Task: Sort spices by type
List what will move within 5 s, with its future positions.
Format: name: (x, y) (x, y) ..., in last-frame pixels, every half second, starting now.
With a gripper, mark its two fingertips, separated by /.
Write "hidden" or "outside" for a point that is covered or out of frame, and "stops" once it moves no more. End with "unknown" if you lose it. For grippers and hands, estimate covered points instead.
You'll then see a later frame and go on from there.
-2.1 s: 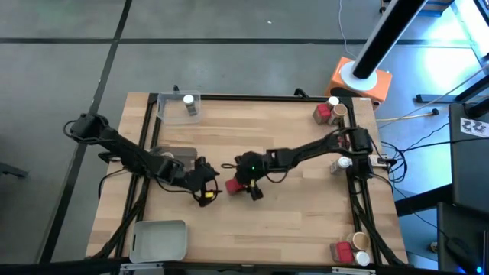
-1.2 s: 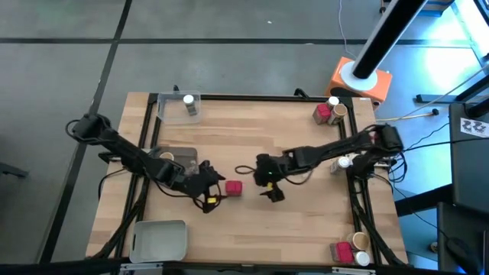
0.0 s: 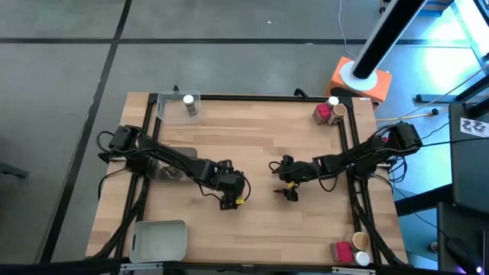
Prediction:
red-lidded spice tin: hidden hidden hidden (190, 229) (172, 230) (154, 231) (153, 231) (152, 231) hidden (151, 231) (151, 231)
robot's left gripper: (235, 179)/(236, 194) (232, 186)/(234, 195) (218, 205)/(222, 216) (182, 235)/(189, 244) (148, 240)/(158, 245) (144, 232)/(154, 238) (143, 226)/(153, 234) (142, 228)/(153, 237) (176, 211)/(185, 221) (216, 184)/(222, 198) (235, 171)/(237, 184)
robot's right gripper: (273, 191)/(272, 174) (273, 190)/(272, 173) (273, 190)/(272, 172) (272, 190)/(272, 172) (271, 190)/(271, 172) (271, 189)/(271, 172) (271, 188)/(271, 171) (271, 188)/(271, 171) (271, 188)/(271, 171) (271, 188)/(271, 171) (281, 169)/(283, 151)

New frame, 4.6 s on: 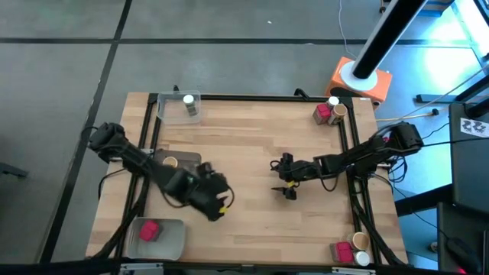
red-lidded spice tin: (322, 114) (322, 114) (322, 114) (322, 114) (322, 114) (322, 114) (322, 114) (315, 114) (304, 118) (293, 124) (286, 128)
robot's left gripper: (224, 179)/(228, 193) (237, 168)/(239, 181) (235, 155)/(239, 167) (233, 142)/(237, 154) stops
robot's right gripper: (272, 188)/(271, 170) (284, 160)/(288, 142) (297, 111)/(308, 98) (314, 102)/(326, 89) (323, 107)/(326, 105) (325, 108)/(326, 107) (325, 110)/(325, 109) (317, 111)/(318, 110) (301, 116)/(302, 116) (288, 125)/(288, 124) (287, 123)/(287, 122)

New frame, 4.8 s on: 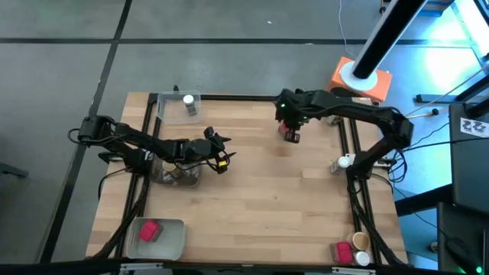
red-lidded spice tin: (286, 128) (286, 128) (286, 128) (286, 128) (285, 128) (280, 136) (272, 148) (264, 160) (261, 161) (257, 160) (257, 161)
robot's left gripper: (232, 140)/(236, 152) (232, 140)/(236, 152) (233, 142)/(237, 154) (233, 142)/(237, 154) (233, 142)/(237, 154) (233, 142)/(237, 154) (235, 145)/(238, 157) (244, 157)/(245, 170) (254, 153)/(256, 166) (254, 151)/(257, 164) (257, 155)/(258, 165)
robot's right gripper: (288, 124)/(288, 123) (289, 124)/(290, 121) (286, 127)/(298, 114) (288, 132)/(299, 120) (284, 134)/(296, 123) (283, 131)/(291, 124) (276, 142)/(280, 133) (265, 165)/(265, 154) (264, 166)/(264, 156) (259, 165)/(258, 154) (258, 165)/(257, 154)

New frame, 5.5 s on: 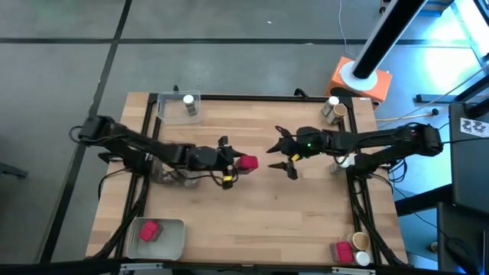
red-lidded spice tin: (246, 164) (228, 182) (202, 211) (179, 231) (173, 233) (172, 229) stops
robot's left gripper: (247, 156)/(248, 167) (230, 173)/(231, 185) (204, 203)/(205, 214) (180, 225)/(181, 236) (173, 226)/(175, 236) (169, 223)/(171, 234) (172, 223)/(174, 233) (174, 224)/(177, 236) (170, 223)/(172, 237) (173, 213)/(176, 227) (191, 191)/(194, 205)
robot's right gripper: (268, 165)/(267, 152) (268, 165)/(269, 153) (262, 168)/(264, 157) (259, 169)/(262, 159) (258, 170)/(262, 161) (257, 170)/(261, 160) (256, 169)/(260, 160) (256, 169)/(260, 159) (256, 169)/(260, 160) (256, 169)/(260, 160) (259, 157)/(263, 146)

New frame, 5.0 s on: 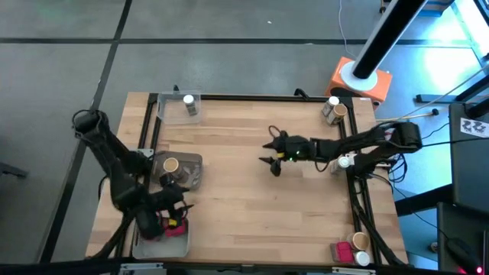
white-capped spice bottle: (330, 106) (330, 106) (330, 106) (330, 106) (330, 106) (330, 106) (327, 109) (323, 112) (321, 113) (321, 113) hidden
robot's left gripper: (191, 191)/(194, 205) (201, 159)/(205, 171) (206, 140)/(211, 151) (202, 133)/(207, 144) stops
robot's right gripper: (259, 157)/(263, 146) (269, 135)/(274, 125) (297, 98)/(306, 89) (323, 93)/(334, 87) (325, 99)/(336, 93) (328, 102)/(338, 95) (324, 107)/(334, 101) (318, 113)/(328, 108) (317, 114)/(326, 110) (311, 117)/(318, 112) (283, 119)/(287, 111)

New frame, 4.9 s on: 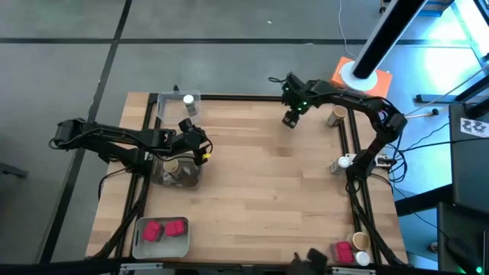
white-capped spice bottle: hidden (262, 117) hidden hidden hidden (252, 125) stops
robot's left gripper: (205, 132)/(210, 143) (205, 132)/(210, 143) (205, 132)/(210, 143) (205, 132)/(210, 143) (207, 133)/(212, 144) (220, 127)/(224, 139) (233, 120)/(237, 132) (252, 117)/(255, 128) stops
robot's right gripper: (289, 118)/(293, 111) (263, 121)/(266, 112) (253, 125)/(256, 117) (252, 129)/(255, 119) (261, 128)/(264, 116) (269, 131)/(272, 119) (269, 136)/(274, 124) (267, 134)/(272, 122) stops

